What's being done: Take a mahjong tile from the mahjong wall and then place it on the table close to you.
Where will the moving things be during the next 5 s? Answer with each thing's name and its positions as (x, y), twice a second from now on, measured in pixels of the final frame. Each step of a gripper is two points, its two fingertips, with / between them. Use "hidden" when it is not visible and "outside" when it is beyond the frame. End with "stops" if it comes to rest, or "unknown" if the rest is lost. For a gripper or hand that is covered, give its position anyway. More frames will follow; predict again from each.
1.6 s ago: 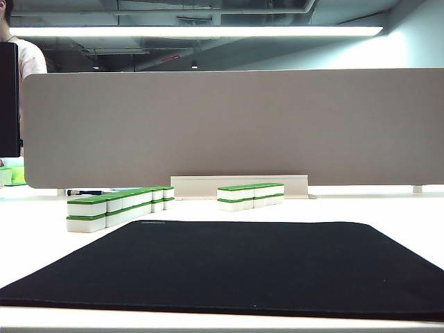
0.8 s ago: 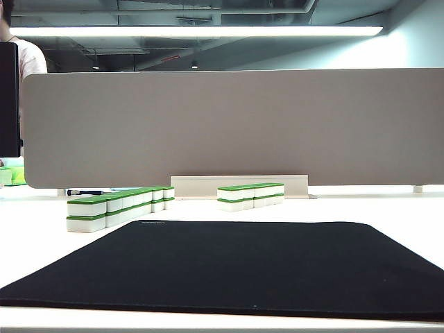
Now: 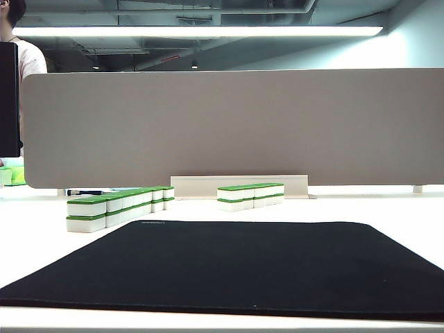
robot's left gripper: outside outside outside outside outside outside (33, 95)/(35, 94) (63, 108)/(76, 104) (46, 150)/(78, 147) (53, 176)/(88, 178) (66, 202)/(102, 204)
robot's right gripper: outside (432, 26)/(432, 26) (412, 35)/(412, 35) (399, 30)/(399, 30) (386, 27)/(386, 27) (388, 32)/(388, 32) (389, 34)/(389, 34) stops

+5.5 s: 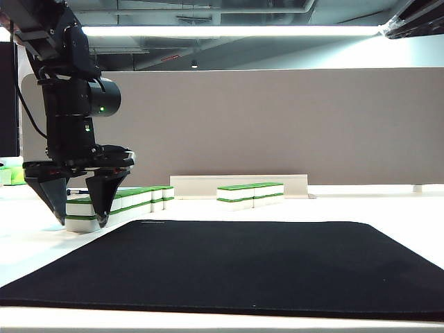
green and white mahjong tile: (86, 207) (86, 207) (85, 203) (97, 183) (168, 181) (248, 212) (287, 223) stops
green and white mahjong tile: (85, 223) (85, 223) (85, 219) (96, 198) (168, 197) (249, 234) (287, 245) stops
robot's left gripper: (65, 223)/(101, 226) (71, 226)/(96, 228) (74, 226)/(94, 227) (79, 200)/(99, 199) (172, 195)/(185, 195) (245, 235)/(252, 241) (283, 245)/(290, 256) (262, 236)/(276, 256) (167, 181)/(192, 198) (82, 173)/(122, 185) (91, 189)/(131, 198)

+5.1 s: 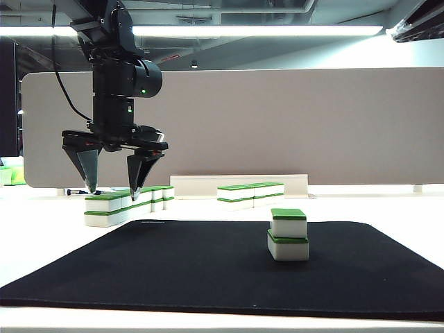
green and white mahjong tile: (103, 203) (103, 203) (103, 203) (101, 204) (97, 203) (108, 192) (147, 167) (194, 161) (218, 189) (239, 214) (248, 222)
green and white mahjong tile: (103, 219) (103, 219) (103, 219) (101, 219) (96, 217) (108, 207) (149, 183) (196, 179) (218, 210) (239, 236) (248, 245)
robot's left gripper: (92, 190)/(131, 199) (87, 197)/(123, 198) (85, 212)/(120, 214) (79, 220)/(114, 225) (85, 221)/(106, 224) (88, 207)/(108, 207) (130, 181)/(148, 177) (191, 182)/(198, 182) (199, 226)/(202, 230) (231, 237)/(233, 243) (241, 249)/(244, 256)

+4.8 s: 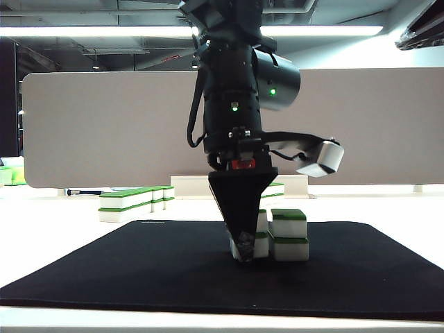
robot's left gripper: (243, 246)/(246, 252) (240, 246)/(243, 255) (238, 247)/(243, 259) (224, 218)/(234, 229) (215, 163)/(224, 169) (148, 118)/(149, 119) (131, 51)/(132, 51) outside outside outside (97, 6)/(99, 6)
robot's right gripper: (401, 47)/(401, 47) (401, 47)/(401, 47) (401, 47)/(401, 47) (404, 52)/(404, 52) (428, 83)/(428, 83) (432, 88)/(432, 88) stops

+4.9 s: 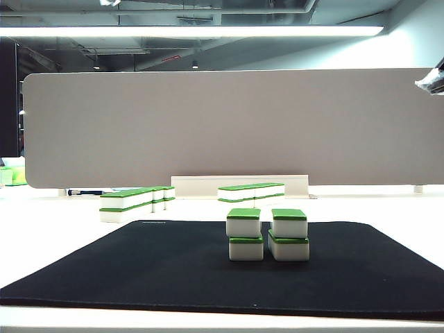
robot's left gripper: outside (32, 32)/(34, 32) outside outside outside stops
robot's right gripper: (432, 88)/(432, 88) (431, 88)/(431, 88) (431, 88)/(431, 88) (431, 88)/(431, 88) (431, 88)/(431, 88) (431, 88)/(431, 88) (432, 89)/(432, 89) (433, 76)/(433, 76) outside outside outside

